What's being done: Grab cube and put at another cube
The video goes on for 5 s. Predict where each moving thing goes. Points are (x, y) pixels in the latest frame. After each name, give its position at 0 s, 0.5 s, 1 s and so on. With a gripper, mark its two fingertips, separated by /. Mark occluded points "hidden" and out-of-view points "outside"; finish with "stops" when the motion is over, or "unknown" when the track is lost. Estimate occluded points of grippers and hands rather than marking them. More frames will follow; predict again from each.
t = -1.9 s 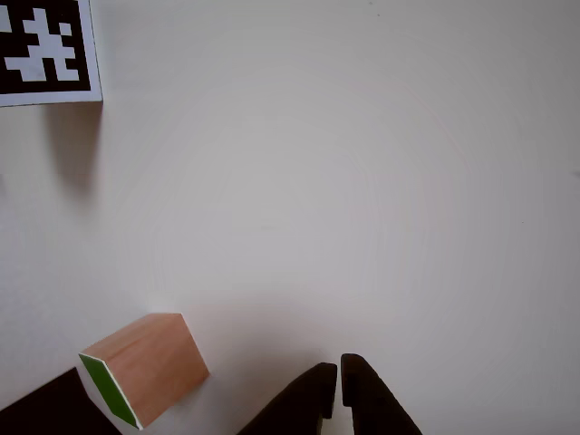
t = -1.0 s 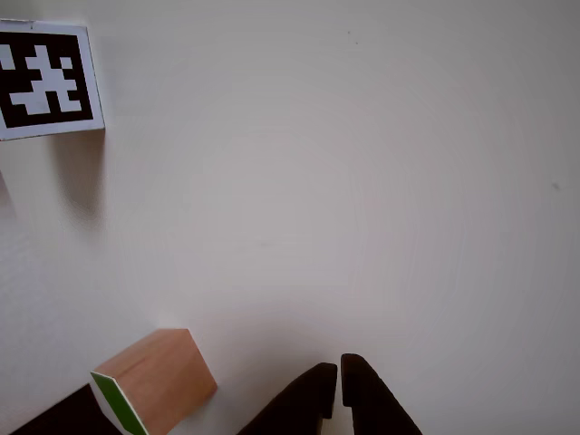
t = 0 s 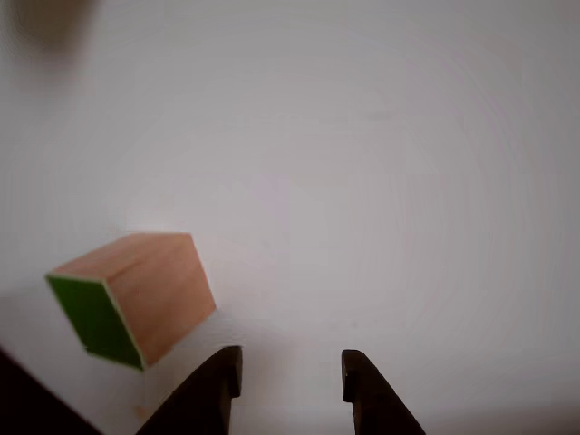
wooden cube with green face: (134, 295) (151, 287) (140, 246) (184, 241) (200, 283) (210, 329) (227, 355) (244, 395) (251, 397) stops
black gripper: (236, 347)/(350, 351) (189, 348)/(350, 350) (153, 351)/(350, 349) (112, 359)/(350, 349) (82, 365)/(350, 348) (73, 366)/(351, 347) (73, 366)/(351, 347) (119, 354)/(351, 346) (147, 351)/(351, 347) (152, 351)/(351, 349) (152, 351)/(351, 348)

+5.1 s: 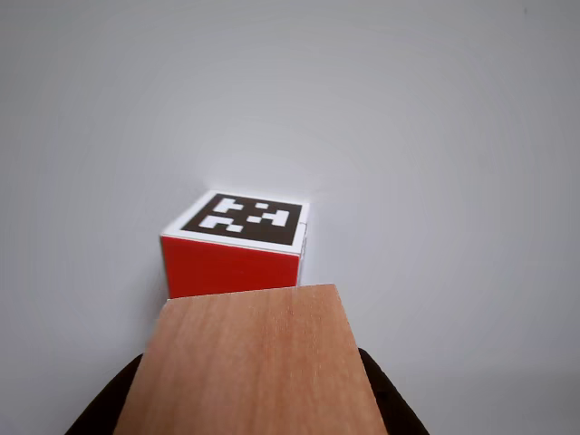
wooden cube with green face: (251, 398) (251, 398) (251, 398) (251, 398) (251, 398) (242, 389) (216, 342) (140, 173) (63, 5) hidden hidden
black gripper: (152, 351)/(351, 348) (152, 351)/(351, 348) (152, 351)/(351, 348) (152, 351)/(351, 348) (152, 351)/(351, 349) (139, 354)/(351, 349) (119, 357)/(351, 348) (104, 361)/(350, 349) (88, 365)/(350, 350) (228, 347)/(350, 351) (326, 363)/(349, 355)

